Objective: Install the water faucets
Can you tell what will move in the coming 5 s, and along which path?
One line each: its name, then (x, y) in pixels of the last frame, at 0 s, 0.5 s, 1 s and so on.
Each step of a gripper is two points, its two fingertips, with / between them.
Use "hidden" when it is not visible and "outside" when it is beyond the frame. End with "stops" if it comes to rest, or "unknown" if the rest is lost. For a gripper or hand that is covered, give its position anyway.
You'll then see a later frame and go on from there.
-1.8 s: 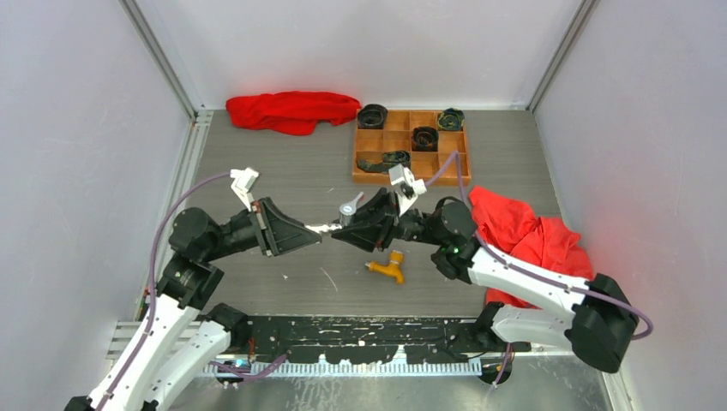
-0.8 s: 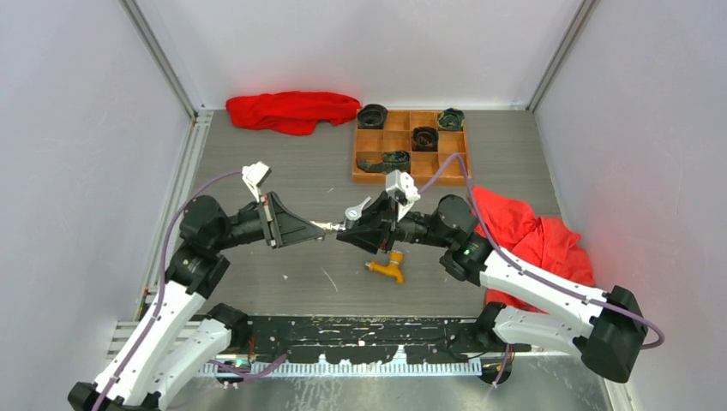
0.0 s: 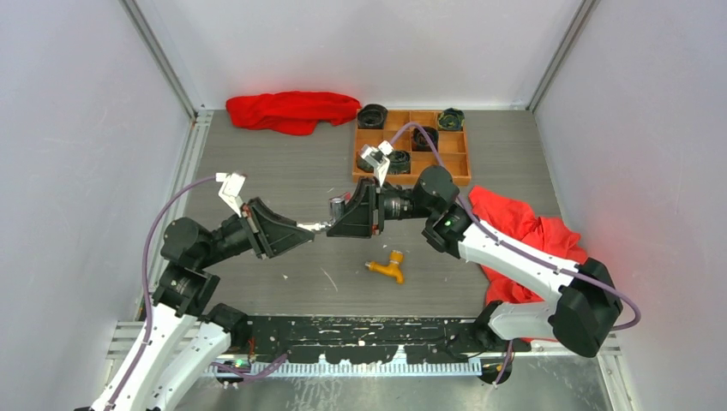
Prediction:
chrome faucet: (335, 216) (327, 208) (334, 204) (343, 209) (350, 212) (349, 208) (358, 208) (366, 217) (365, 224) (364, 230) (359, 230)
small metal pipe fitting: (308, 228) (302, 225) (310, 218) (321, 220) (330, 221) (332, 215) (339, 213) (344, 219) (341, 224) (338, 227) (336, 227)
robot's left gripper: (315, 228)/(316, 231) (311, 224)/(312, 228) (318, 218)/(320, 223) (329, 222)/(331, 224) (330, 222)/(333, 222) (329, 219)/(332, 218) (337, 213)/(339, 211) (343, 220)/(345, 217) (341, 224)/(342, 220) (339, 229)/(340, 225) (338, 229)/(339, 225)
robot's right gripper: (324, 234)/(324, 230) (317, 225)/(317, 224) (325, 219)/(325, 219) (334, 219)/(335, 223) (333, 231)/(337, 237) (343, 234)/(350, 239) (361, 254)/(374, 242) (383, 250)/(393, 216) (368, 247)/(379, 208) (351, 249)/(360, 214) (356, 229)/(359, 219)

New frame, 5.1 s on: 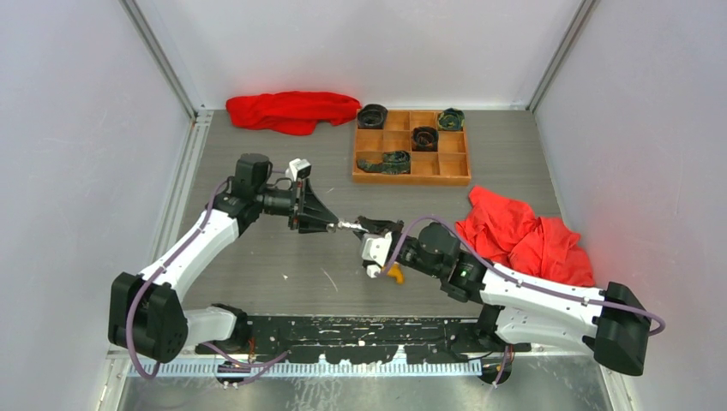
chrome faucet: (358, 229) (352, 234) (347, 239) (348, 249) (348, 251) (350, 247) (351, 243) (351, 233) (351, 229) (350, 234) (347, 235)
robot's left gripper: (337, 228)/(338, 223) (336, 227)/(338, 223) (334, 228)/(335, 224) (333, 234)/(334, 230) (332, 238)/(333, 234) (334, 227)/(335, 223) (333, 224)/(334, 220) (332, 216)/(333, 212) stops
robot's right gripper: (355, 227)/(357, 221) (349, 235)/(352, 225) (340, 241)/(344, 232) (337, 246)/(336, 240) (335, 246)/(333, 244) (338, 242)/(333, 238) (338, 241)/(335, 234) (340, 240)/(348, 227) (346, 236)/(351, 227) (348, 233)/(350, 229) (344, 229)/(344, 228)

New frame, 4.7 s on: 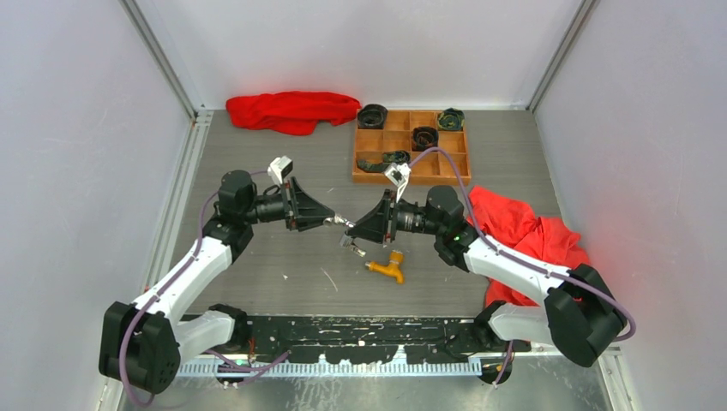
chrome faucet: (349, 235) (346, 235) (343, 232) (340, 228) (340, 226) (341, 223) (343, 219) (343, 217) (342, 216) (340, 216) (336, 217)
small metal pipe fitting: (329, 219) (325, 218) (320, 217) (317, 215) (317, 212) (318, 211) (319, 206) stops
robot's left gripper: (333, 217)/(334, 213) (327, 214)/(328, 211) (319, 216)/(320, 216) (315, 213)/(318, 211) (314, 207)/(316, 204) (316, 209)/(319, 205) (317, 202)/(320, 198) stops
robot's right gripper: (348, 232)/(350, 228) (342, 229)/(341, 230) (341, 229)/(339, 233) (348, 228)/(344, 247) (362, 233)/(360, 247) (365, 230)/(384, 213) (356, 258)/(373, 221) (343, 238)/(358, 207) (337, 223)/(348, 199) (333, 220)/(338, 209) (330, 222)/(336, 210)

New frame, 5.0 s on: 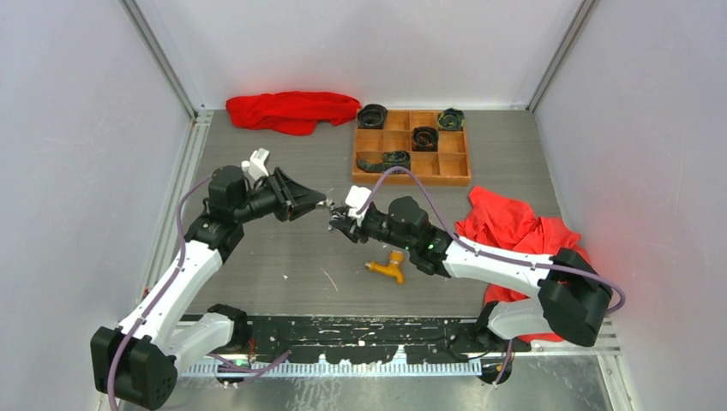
chrome faucet: (336, 217) (355, 220) (369, 223) (376, 225) (378, 225) (374, 232) (363, 251) (355, 271) stops
small metal pipe fitting: (321, 203) (314, 216) (307, 229) (305, 233) (306, 233) (306, 233) (306, 233) hidden hidden hidden hidden
robot's left gripper: (321, 201)/(324, 196) (315, 207)/(319, 204) (303, 234)/(311, 234) (295, 227)/(303, 226) (301, 232)/(309, 232) (286, 231)/(313, 229) (306, 206)/(327, 221) (342, 231)/(350, 247) (350, 251)/(352, 259) (349, 257)/(350, 264) (349, 263)/(350, 266)
robot's right gripper: (330, 222)/(336, 211) (345, 228)/(351, 217) (367, 228)/(374, 218) (371, 230)/(378, 221) (373, 229)/(381, 219) (373, 230)/(380, 221) (359, 258)/(360, 246) (355, 276)/(351, 266) stops

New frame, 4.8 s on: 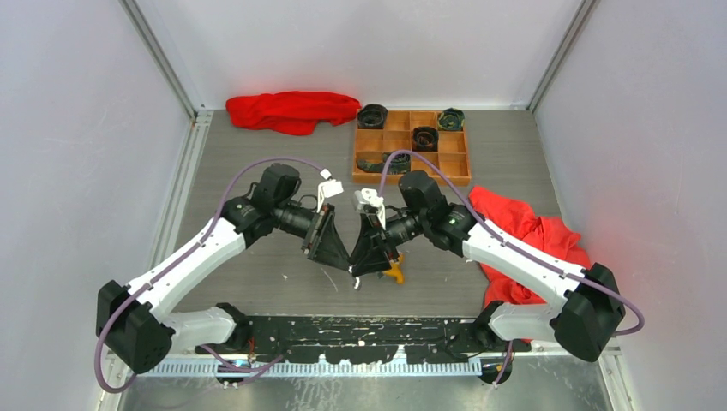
chrome faucet: (357, 271) (357, 268) (359, 263) (365, 252) (362, 226) (362, 223) (363, 218) (364, 214) stops
robot's left gripper: (349, 259)/(350, 266) (349, 264)/(350, 265) (349, 257)/(350, 259) (351, 249)/(352, 251) (347, 229)/(349, 230) (348, 223)/(350, 224) (349, 221)/(352, 222) (348, 217)/(350, 218) stops
robot's right gripper: (352, 273)/(349, 263) (352, 272)/(349, 262) (352, 258)/(355, 231) (366, 227)/(381, 201) (381, 213)/(381, 200) (370, 223)/(365, 209) (351, 234)/(346, 224) (352, 241)/(350, 236) (353, 237)/(352, 232) (353, 235)/(351, 226) (354, 234)/(352, 223)

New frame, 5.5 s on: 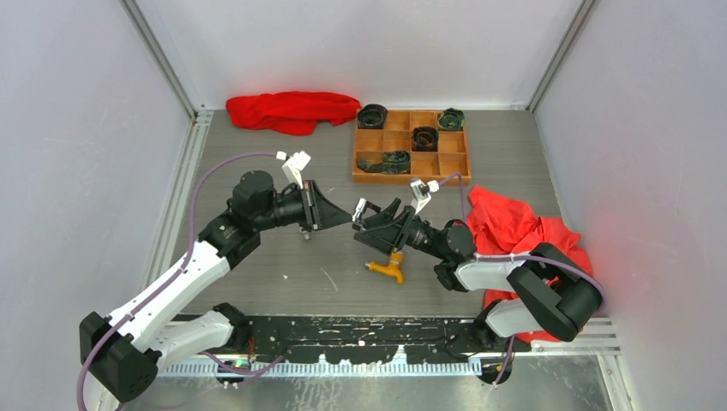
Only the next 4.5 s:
chrome faucet: (363, 210) (363, 210) (363, 209) (363, 208) (361, 211) (355, 218) (352, 227) (353, 232) (352, 227) (351, 226)
robot's right gripper: (354, 234)/(352, 224) (353, 232)/(352, 225) (351, 225)/(351, 221) (347, 224)/(347, 223) (344, 230)/(344, 229) (348, 238)/(348, 235) (348, 247)/(349, 243) (349, 249)/(350, 245) (346, 247)/(349, 235) (345, 242)/(344, 235)

